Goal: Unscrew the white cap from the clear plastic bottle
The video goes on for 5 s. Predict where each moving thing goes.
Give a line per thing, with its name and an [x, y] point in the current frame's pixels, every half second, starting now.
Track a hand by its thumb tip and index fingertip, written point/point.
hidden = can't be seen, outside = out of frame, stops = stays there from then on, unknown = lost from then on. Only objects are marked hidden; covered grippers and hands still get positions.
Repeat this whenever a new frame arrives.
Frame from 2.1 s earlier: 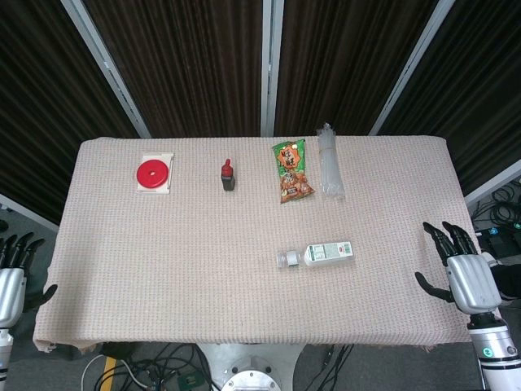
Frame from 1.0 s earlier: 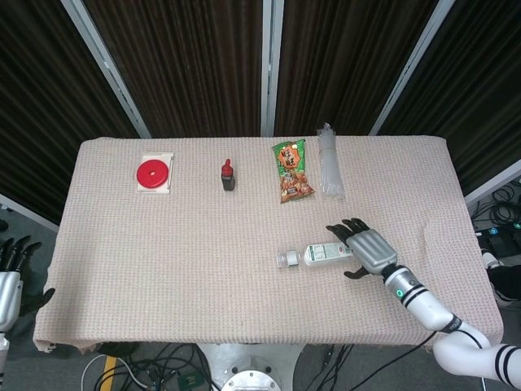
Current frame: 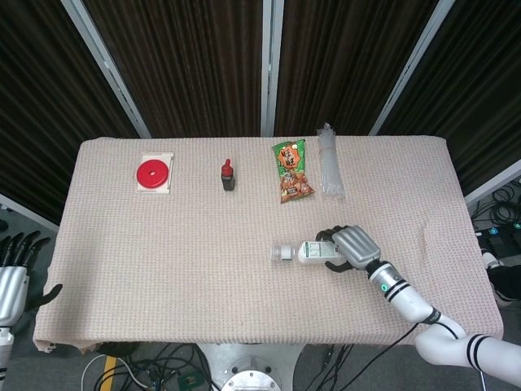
clear plastic bottle: [311, 252] [277, 251] [250, 256] [244, 259] [239, 260] [237, 261] stops
white bottle cap: [274, 253] [237, 247] [210, 254] [204, 257] [199, 259] [196, 260] [197, 259] [194, 263] stops
left robot hand: [61, 285]/[50, 239] [123, 269]/[124, 220] [180, 268]/[190, 219] [192, 266]/[204, 219] [197, 269]/[208, 220] [198, 272]/[210, 223] [198, 273]/[211, 225] stops
right robot hand: [326, 263]/[317, 239] [290, 264]/[282, 238] [265, 269]/[254, 242] [260, 272]/[249, 244] [255, 274]/[244, 246] [253, 274]/[241, 247] stops

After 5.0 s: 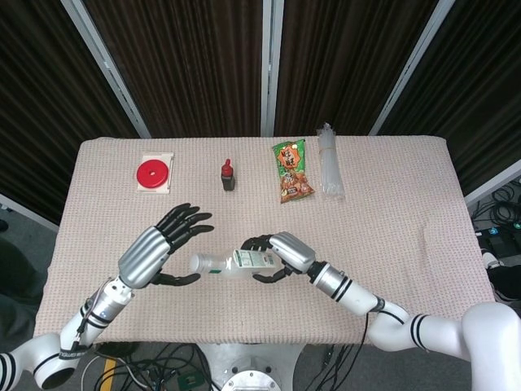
clear plastic bottle: [236, 263] [236, 264] [236, 263] [234, 265] [239, 260] [238, 261] [236, 260] [236, 259] [236, 258] [253, 252] [276, 243]
white bottle cap: [195, 263] [195, 263] [195, 262] [194, 264] [199, 258] [197, 260] [196, 259] [194, 259] [192, 257] [170, 244] [163, 248]
left robot hand: [199, 275]/[213, 228] [199, 275]/[213, 226] [199, 275]/[212, 228] [199, 275]/[213, 226] [193, 279]/[207, 237] [192, 274]/[204, 248] [195, 271]/[206, 251] [194, 270]/[206, 252] [192, 268]/[204, 250] [169, 256]/[179, 236] [158, 257]/[167, 236]
right robot hand: [253, 276]/[241, 248] [252, 277]/[241, 249] [254, 276]/[242, 248] [252, 278]/[240, 250] [256, 273]/[245, 245] [255, 274]/[244, 246] [254, 274]/[243, 245] [254, 273]/[243, 244] [255, 271]/[243, 243] [270, 264]/[258, 238] [293, 254]/[282, 229]

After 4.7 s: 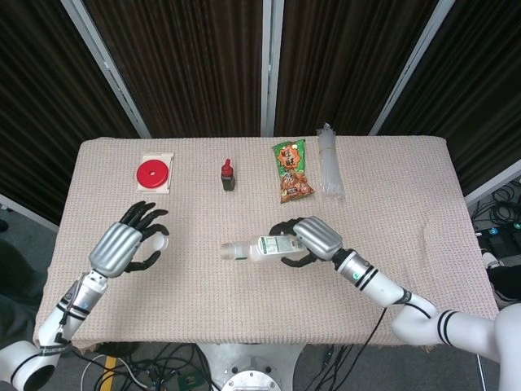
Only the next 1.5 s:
clear plastic bottle: [265, 248] [284, 239] stops
white bottle cap: [160, 242] [164, 251] [169, 255] [170, 255]
left robot hand: [159, 252]/[168, 234] [157, 261]/[166, 238] [134, 258]/[137, 220] [74, 274]/[65, 231]
right robot hand: [282, 259]/[270, 235] [301, 250]/[290, 226] [306, 244]/[290, 211] [365, 243]/[361, 202]

